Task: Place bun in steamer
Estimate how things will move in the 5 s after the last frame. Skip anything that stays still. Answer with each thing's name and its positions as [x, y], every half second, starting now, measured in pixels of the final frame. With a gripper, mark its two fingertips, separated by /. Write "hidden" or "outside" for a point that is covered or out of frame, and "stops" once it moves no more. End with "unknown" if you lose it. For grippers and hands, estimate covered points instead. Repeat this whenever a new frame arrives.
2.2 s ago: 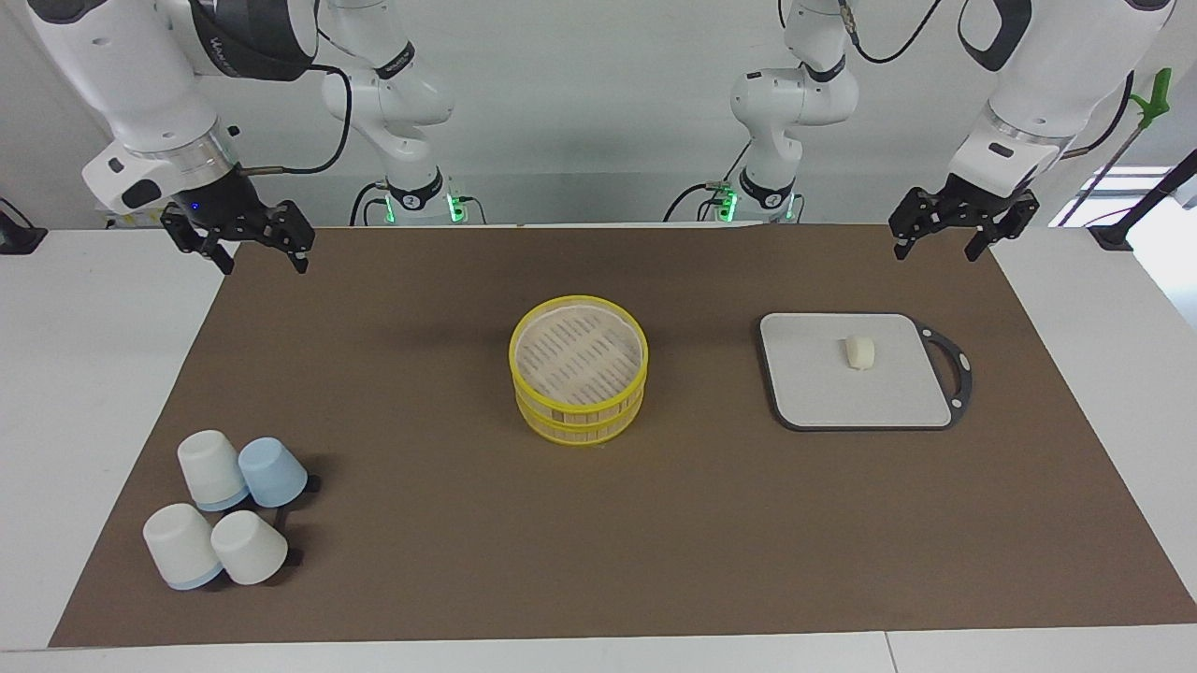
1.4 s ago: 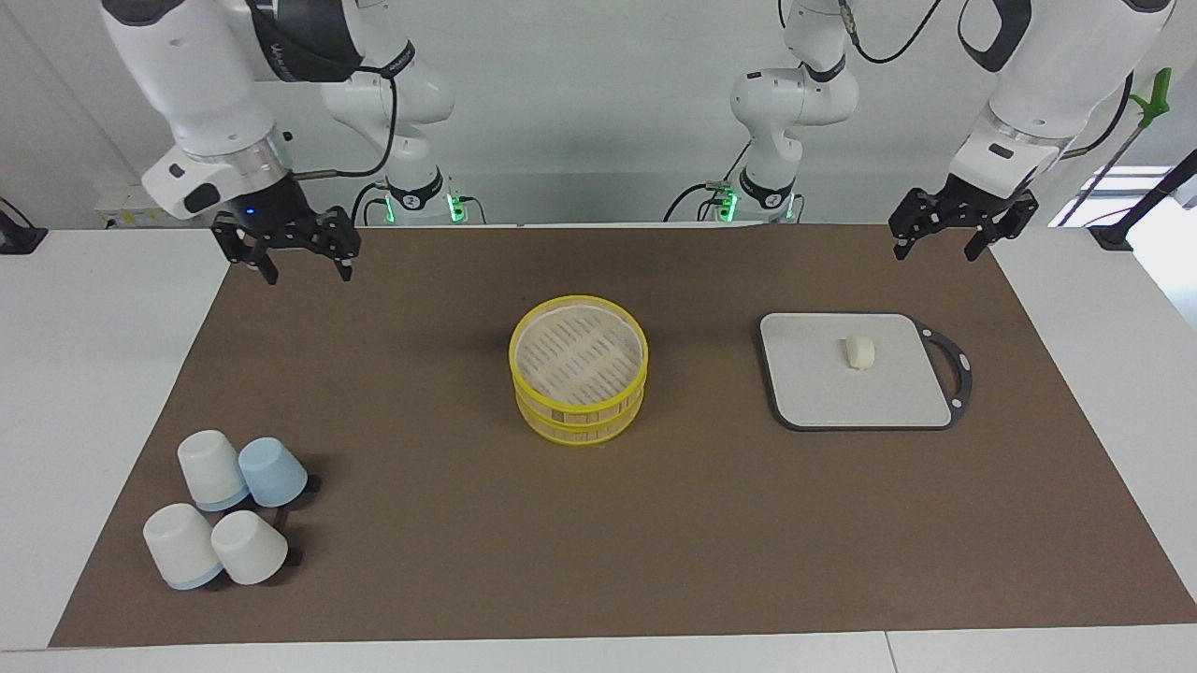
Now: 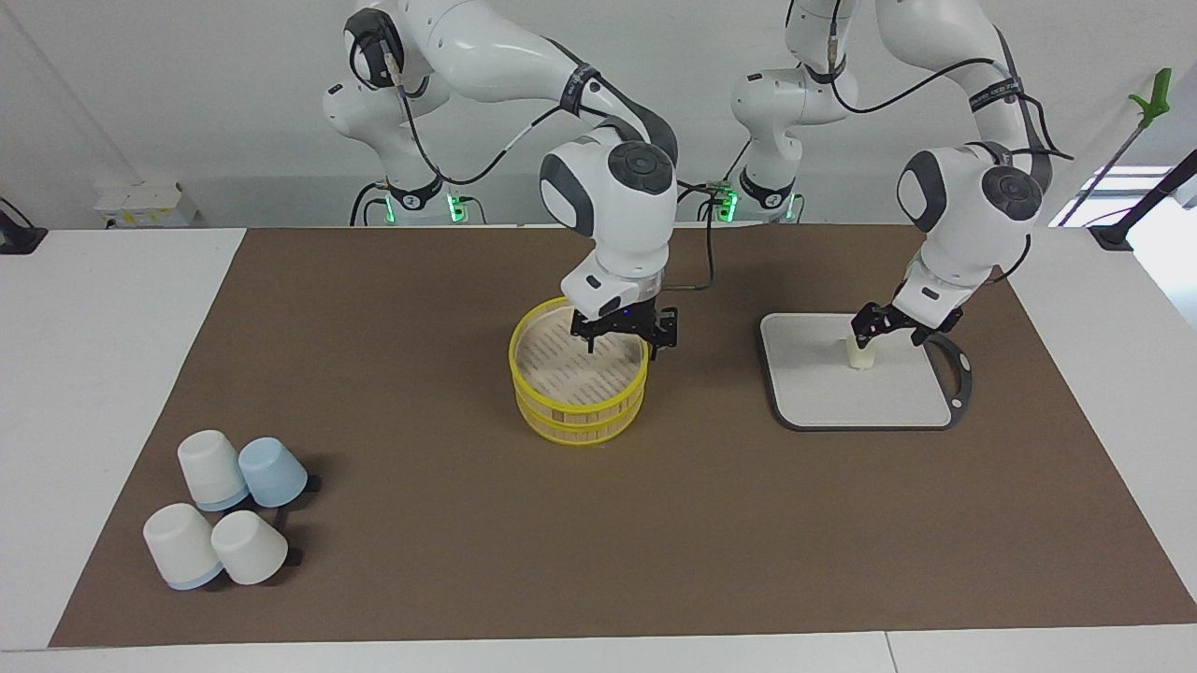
yellow-rimmed steamer lid: [580, 361] [580, 361] [580, 361] [579, 360] [572, 343] [564, 326] [471, 341] [401, 367] [365, 375] stops
small white bun: [860, 351] [860, 351] [860, 351] [861, 351] [867, 351] [873, 351] [854, 352] [736, 351] [620, 362] [583, 369] [580, 370]
robot's left gripper: [863, 345]/[914, 342] [847, 349]/[895, 346] [838, 349]/[885, 346] [832, 352]/[878, 350] [838, 353]/[868, 352] [848, 352]/[869, 351] [842, 351]/[865, 347] [717, 351]/[739, 344] [584, 367]/[607, 358] [563, 371]/[587, 362] [559, 368]/[587, 358]
robot's right gripper: [593, 350]/[649, 357] [609, 342]/[665, 348] [616, 345]/[670, 350] [620, 342]/[667, 345] [636, 341]/[649, 342] [646, 328]/[652, 328] [539, 334]/[545, 334] [484, 350]/[490, 349] [436, 356]/[442, 355] stops

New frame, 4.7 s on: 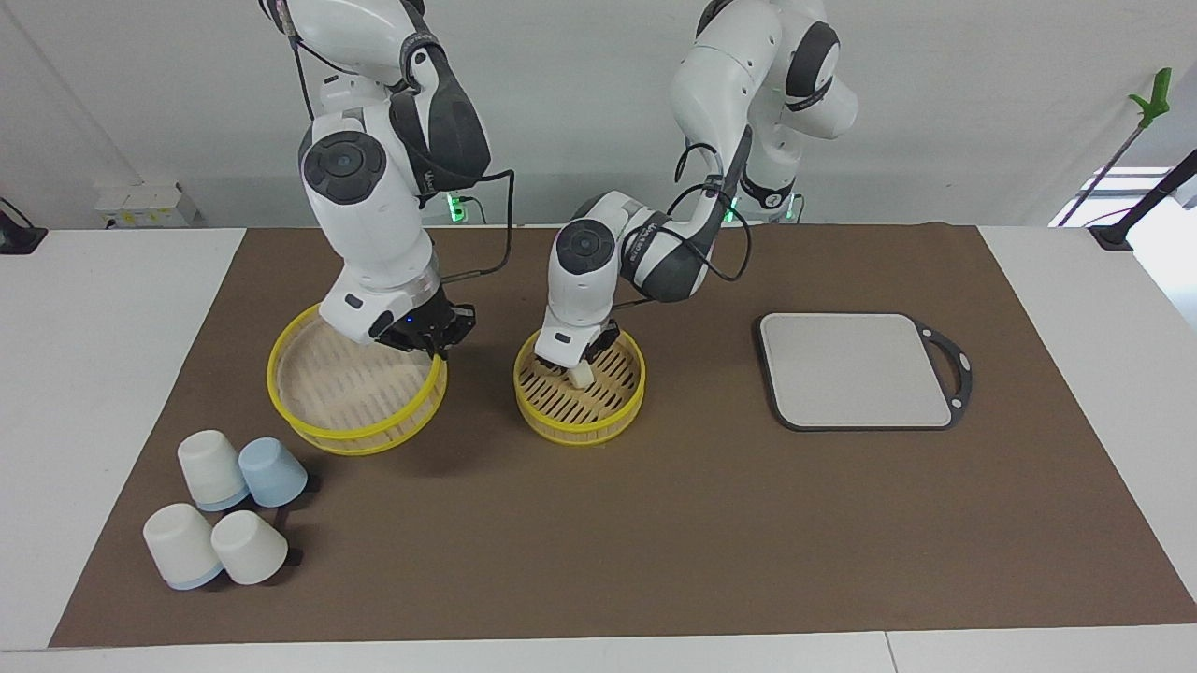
yellow-rimmed steamer lid: [357, 378] [357, 378] [380, 371] [468, 347] [552, 337] [565, 348] [574, 353] stops
robot's left gripper: [562, 370]/[586, 362] [558, 372]/[599, 357] [608, 383]/[654, 360] [784, 356]/[830, 331] [865, 290]/[919, 278] [865, 271]/[919, 263] [872, 268]/[927, 263] stops
robot's right gripper: [436, 357]/[442, 355] [436, 355]/[442, 354] [446, 353]/[453, 353] [547, 338]/[553, 337] [619, 333]/[625, 334] [628, 348]/[634, 348] [639, 352]/[644, 352] [641, 359]/[646, 360] [641, 360]/[646, 361] [640, 361]/[646, 361] [625, 354]/[668, 356]

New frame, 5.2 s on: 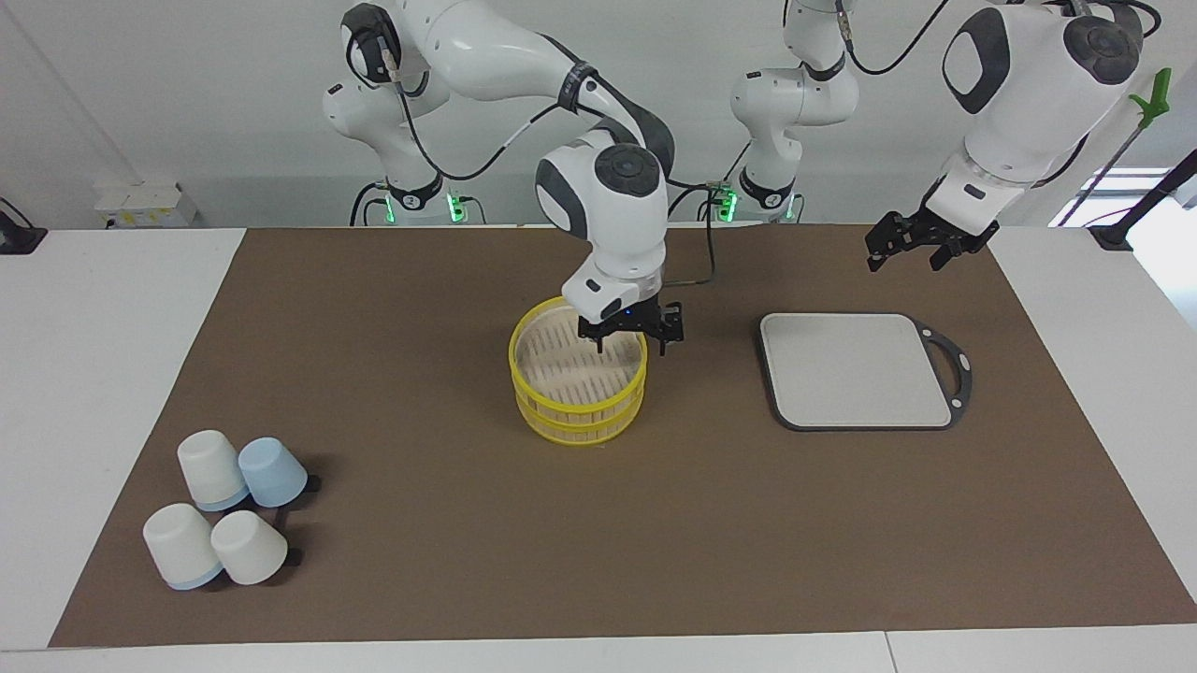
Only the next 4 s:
robot's right gripper: [605, 351]/[661, 353] [452, 320]/[519, 312] [262, 305]/[332, 298] [242, 278]/[310, 276] [244, 276]/[311, 275] [225, 275]/[292, 275] [215, 276]/[284, 279] [223, 277]/[290, 279] [241, 270]/[307, 271]

